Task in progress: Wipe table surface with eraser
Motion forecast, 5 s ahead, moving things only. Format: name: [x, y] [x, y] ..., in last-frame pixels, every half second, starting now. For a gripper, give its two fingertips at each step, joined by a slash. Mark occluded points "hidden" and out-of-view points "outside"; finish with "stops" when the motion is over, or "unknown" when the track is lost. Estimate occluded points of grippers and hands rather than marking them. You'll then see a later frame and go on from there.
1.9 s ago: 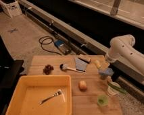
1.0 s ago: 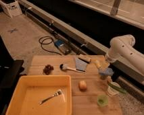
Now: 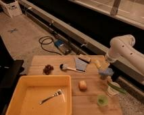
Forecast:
robot's right gripper: [101, 70]/[108, 59] [101, 68]/[108, 57] [94, 59]/[101, 49] [93, 59]/[100, 49] [90, 60]/[98, 50] [83, 61]/[90, 53] [82, 61]/[90, 53] [83, 62]/[91, 55] [84, 62]/[92, 55] [84, 62]/[92, 56] [86, 61]/[90, 58]

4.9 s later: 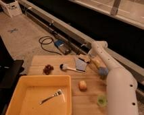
wooden eraser with black felt: [85, 59] [85, 58] [87, 60] [87, 59] [86, 60] [85, 62] [87, 61] [87, 60] [88, 62] [91, 63] [88, 61]
grey cloth: [81, 64] [81, 64] [81, 64] [81, 64] [81, 65] [81, 66] [82, 66] stops
robot's right gripper: [85, 62]/[90, 58] [88, 60]/[88, 59] [90, 62]/[90, 61] [91, 60]/[91, 60] [86, 60]/[86, 60] [88, 63]/[88, 62] [94, 63]/[94, 62] [90, 61]/[90, 61] [89, 63]/[90, 62] [94, 63]/[95, 63] [91, 62]/[92, 62]

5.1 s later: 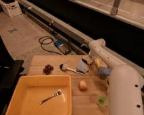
wooden eraser with black felt: [87, 61] [87, 63] [91, 63] [86, 61] [86, 63] [86, 64] [84, 63] [83, 63] [89, 64] [87, 61] [85, 61]
grey cloth: [82, 66] [82, 67] [83, 67] [82, 67] [83, 68] [83, 69] [83, 70] [84, 70] [86, 72] stops
robot's right gripper: [91, 62]/[91, 62] [90, 64]/[90, 63] [94, 63]/[94, 62] [89, 61]/[90, 61] [88, 64]/[88, 64] [94, 63]/[94, 63] [90, 62]/[91, 61] [86, 63]/[87, 62] [92, 64]/[92, 64] [91, 61]/[91, 61] [87, 61]/[87, 61]

